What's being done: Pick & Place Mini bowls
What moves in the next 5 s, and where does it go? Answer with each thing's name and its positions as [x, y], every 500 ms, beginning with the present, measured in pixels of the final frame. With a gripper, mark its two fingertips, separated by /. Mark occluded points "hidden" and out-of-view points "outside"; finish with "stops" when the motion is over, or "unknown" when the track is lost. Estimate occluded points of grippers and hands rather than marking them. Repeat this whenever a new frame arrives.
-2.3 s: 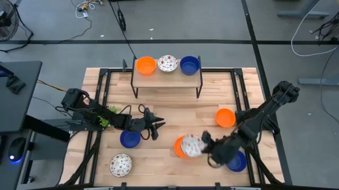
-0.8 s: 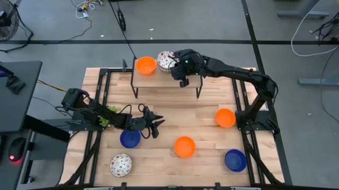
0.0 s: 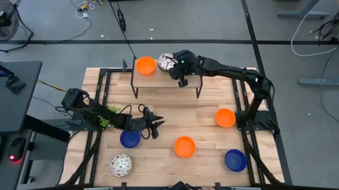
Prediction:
robot's right gripper: [171, 70]/[171, 70] [171, 71]/[171, 69] [169, 75]/[168, 70] [169, 70]/[169, 69] [168, 69]/[168, 69] [161, 68]/[161, 68] [162, 69]/[162, 69] [163, 71]/[163, 70] [167, 62]/[167, 62] [176, 62]/[176, 62] [176, 64]/[176, 64]

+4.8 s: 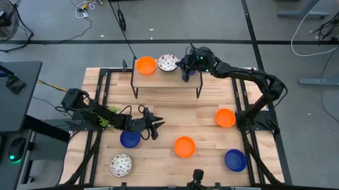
orange bowl: [185, 147] [185, 147] [185, 147] [185, 147] [185, 147] [184, 145] [176, 132] [155, 85] [146, 62] [146, 63] [146, 65]
robot's left gripper: [163, 119]/[165, 122] [163, 119]/[165, 122] [166, 123]/[167, 127] [179, 147]/[177, 152] [179, 151]/[176, 157] [178, 152]/[177, 154] [174, 142]/[174, 142] [156, 89]/[156, 89] [151, 68]/[151, 68] [152, 70]/[153, 70] [151, 71]/[152, 72]
robot's right gripper: [176, 64]/[176, 64] [178, 67]/[178, 67] [192, 118]/[192, 118] stops

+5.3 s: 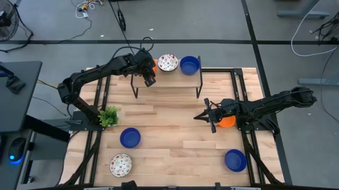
robot's left gripper: [150, 69]/[153, 73] [155, 76]/[157, 80] [169, 111]/[170, 114] [154, 161]/[154, 164] [147, 166]/[148, 169] [142, 157]/[144, 161] [128, 154]/[130, 158] [136, 143]/[138, 146] [134, 141]/[137, 150] [136, 142]/[137, 146] [138, 140]/[139, 142]

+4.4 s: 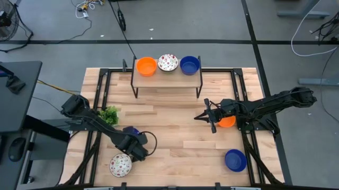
blue bowl: [130, 137] [132, 133] [132, 132] [139, 133] [154, 133] [166, 130] [177, 128] [178, 122] [185, 102] [191, 65] [191, 64]
robot's left gripper: [135, 142]/[137, 147] [138, 140]/[138, 142] [138, 136]/[140, 141] [139, 138]/[139, 140] [164, 143]/[164, 143] [174, 136]/[174, 136] [175, 136]/[175, 136] [176, 130]/[176, 132] [170, 124]/[170, 130] [173, 123]/[173, 128] [173, 124]/[173, 129]
robot's right gripper: [194, 119]/[194, 119] [194, 119]/[194, 119] [194, 119]/[194, 119] [194, 119]/[194, 119] [195, 123]/[194, 121] [190, 133]/[186, 127] [184, 137]/[179, 132] [183, 132]/[182, 132] [184, 113]/[184, 112] [188, 76]/[188, 76] [187, 67]/[187, 67]

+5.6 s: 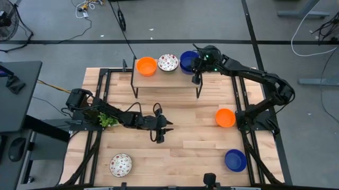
orange bowl: [226, 118] [226, 118] [226, 118] [226, 118] [226, 118] [225, 117] [208, 123] [189, 128] [184, 128] stops
robot's left gripper: [173, 124]/[173, 129] [173, 124]/[173, 129] [173, 124]/[173, 129] [173, 124]/[173, 129] [173, 121]/[174, 126] [173, 121]/[174, 126] [174, 122]/[174, 127] [182, 131]/[180, 138] [182, 130]/[180, 137] [184, 132]/[183, 136] [184, 133]/[183, 135]
robot's right gripper: [186, 68]/[186, 68] [186, 70]/[186, 67] [187, 81]/[187, 75] [202, 118]/[201, 115] [221, 126]/[222, 121] [221, 127]/[221, 123] [210, 130]/[210, 130] [195, 136]/[195, 136] [191, 135]/[191, 135] stops

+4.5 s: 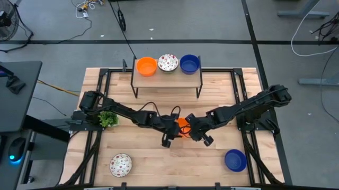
orange bowl: [183, 128] [182, 127] [172, 110] [162, 93] [151, 76] [147, 66] stops
robot's left gripper: [183, 132]/[182, 136] [184, 132]/[183, 136] [182, 135]/[182, 135] [173, 126]/[173, 127] [158, 87]/[158, 87] [152, 69]/[152, 69] [153, 69]/[154, 70] [152, 68]/[155, 72] [157, 92]/[158, 97] [147, 153]/[147, 155] [130, 172]/[131, 173]
robot's right gripper: [191, 135]/[191, 135] [190, 135]/[190, 134] [186, 136]/[185, 135] [191, 142]/[189, 139] [188, 137]/[187, 135] [187, 134]/[186, 132] [187, 134]/[186, 132] [187, 134]/[186, 132] [187, 134]/[186, 132] [186, 133]/[185, 132] [183, 127]/[182, 126]

